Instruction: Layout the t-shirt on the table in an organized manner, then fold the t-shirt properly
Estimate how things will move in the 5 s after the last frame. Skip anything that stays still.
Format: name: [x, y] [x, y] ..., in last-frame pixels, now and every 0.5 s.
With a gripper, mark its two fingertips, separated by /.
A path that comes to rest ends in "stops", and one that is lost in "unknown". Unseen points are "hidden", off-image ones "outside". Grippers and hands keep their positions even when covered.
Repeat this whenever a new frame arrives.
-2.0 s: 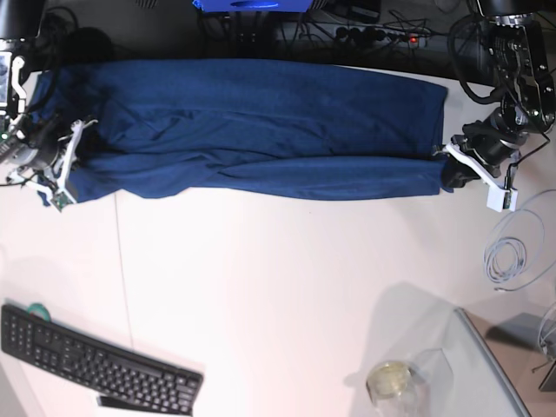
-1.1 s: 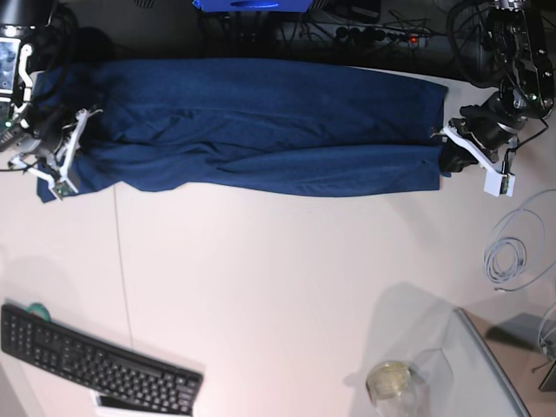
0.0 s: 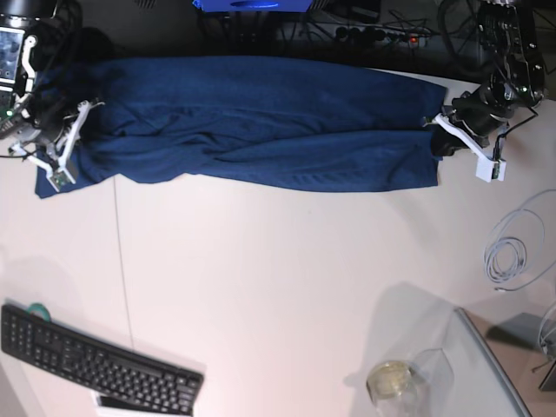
robot's left gripper: [435, 151]/[434, 151] [439, 157]/[437, 156] [438, 157]/[407, 155] [415, 138]/[414, 138] [419, 134]/[419, 134] [420, 132]/[419, 132] [420, 134]/[420, 134] [440, 155]/[440, 155] [477, 146]/[476, 146] stops
robot's right gripper: [84, 144]/[83, 145] [64, 170]/[42, 173] [46, 215]/[27, 209] [57, 208]/[42, 204] [48, 204]/[47, 203] [40, 206]/[39, 205] [40, 202]/[22, 191] [146, 205]/[115, 214] [155, 198]/[126, 206] [141, 186]/[140, 187] [151, 128]/[150, 128]

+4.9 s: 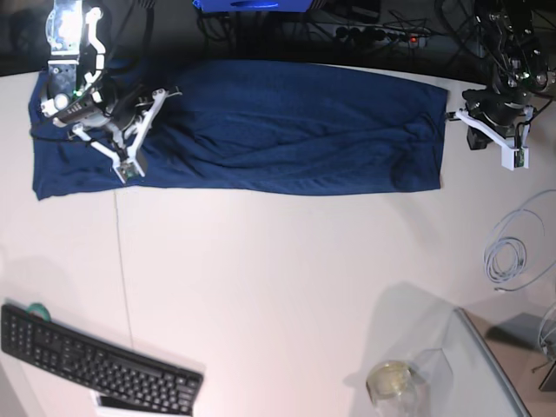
dark blue t-shirt: [236, 128] [235, 126] [235, 126] [235, 130] [235, 145] stops
robot's left gripper: [473, 145]/[473, 145] [475, 144]/[475, 144] [459, 146]/[459, 146] [406, 150]/[406, 150] [409, 159]/[409, 159] [427, 181]/[427, 181] [413, 144]/[413, 144] [418, 144]/[418, 144] [419, 144]/[419, 144] [419, 144]/[419, 144] [425, 154]/[425, 154]
robot's right gripper: [149, 134]/[148, 134] [148, 112]/[148, 113] [158, 96]/[140, 102] [78, 181]/[78, 181] [69, 209]/[67, 209] [86, 181]/[71, 186] [158, 137]/[127, 156] [132, 146]/[131, 146] [118, 156]/[117, 156] [100, 154]/[100, 155] [120, 173]/[94, 185]

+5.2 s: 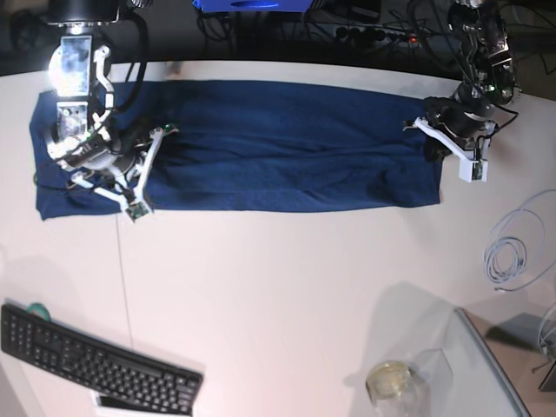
dark blue t-shirt: [235, 147] [235, 147] [235, 147] [235, 147] [243, 147] [255, 147] [253, 147] [230, 146] [224, 146] stops
robot's left gripper: [428, 158]/[427, 158] [463, 170]/[463, 170] [470, 157]/[438, 167] [451, 160]/[415, 167] [416, 156]/[412, 156] [464, 164]/[462, 164] [389, 165]/[386, 165] [291, 164]/[288, 163] [262, 157]/[259, 156] [256, 146]/[253, 144] [264, 160]/[238, 148]
robot's right gripper: [144, 179]/[143, 180] [140, 185]/[138, 186] [123, 174]/[120, 175] [115, 173]/[113, 174] stops

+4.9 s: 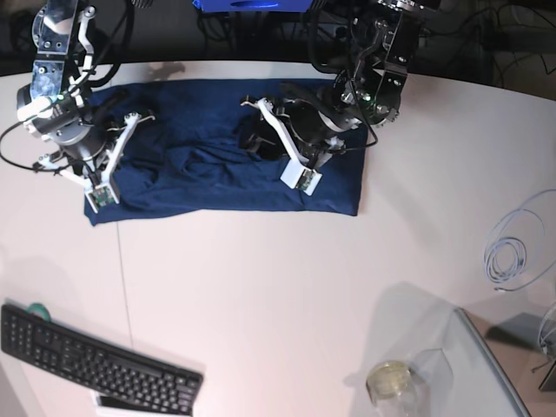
robot's left gripper: [263, 153]/[243, 144] [288, 168]/[278, 164] [307, 162]/[307, 162] [228, 113]/[228, 113] [284, 141]/[284, 141] [241, 99]/[241, 99] [340, 144]/[340, 144] [442, 124]/[442, 124] [415, 118]/[415, 118] [360, 116]/[359, 116] [360, 110]/[360, 109]
robot's right gripper: [116, 173]/[113, 174] [115, 173]/[113, 174] [117, 171]/[115, 172] [116, 171]/[114, 172] [116, 172]/[114, 173] [116, 171]/[114, 172] [143, 156]/[141, 157] [286, 122]/[286, 123] [304, 139]/[304, 139] [287, 138]/[287, 139] [247, 173]/[247, 174]

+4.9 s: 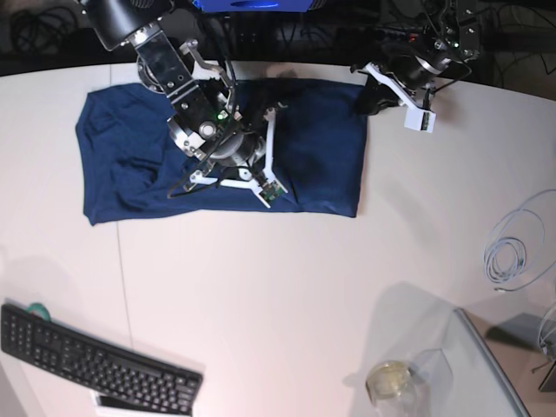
robot's left gripper: [361, 109]/[360, 109] [361, 109]/[361, 109] [358, 129]/[358, 129] [359, 126]/[359, 126] [360, 121]/[359, 121] [362, 127]/[361, 127] [364, 123]/[364, 123] [343, 202]/[343, 202] [345, 209]/[345, 209] [410, 158]/[409, 158] [395, 148]/[395, 148]
robot's right gripper: [256, 167]/[256, 167] [260, 175]/[259, 175] [281, 134]/[281, 134] [248, 171]/[248, 171] [228, 211]/[228, 212] [261, 160]/[260, 160] [224, 222]/[224, 222] [204, 175]/[204, 175] [137, 192]/[117, 192] [86, 175]/[51, 171] [128, 171]/[95, 168]

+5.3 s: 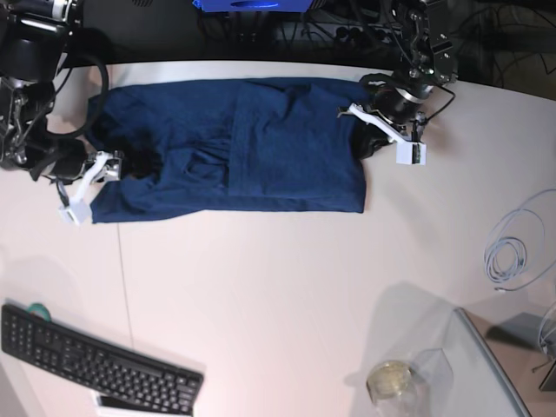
dark blue t-shirt: [226, 147] [223, 147] [228, 146] [227, 138] [234, 138] [247, 141] [256, 142] [261, 143] [267, 143] stops
robot's left gripper: [357, 155]/[357, 155] [331, 168]/[331, 168] [336, 167]/[336, 167] [328, 159]/[328, 159] [310, 156]/[310, 156] [311, 154]/[311, 154] [311, 158]/[311, 158] [311, 152]/[311, 152] [313, 152]/[313, 152] [323, 155]/[323, 155] [325, 158]/[324, 158]
robot's right gripper: [148, 167]/[116, 166] [159, 159]/[134, 159] [173, 152]/[155, 153] [161, 135]/[159, 136] [191, 156]/[188, 156] [228, 160]/[225, 160] [246, 162]/[242, 161] [267, 166]/[264, 165] [266, 169]/[262, 168] [274, 175]/[257, 173] [285, 188]/[255, 183]

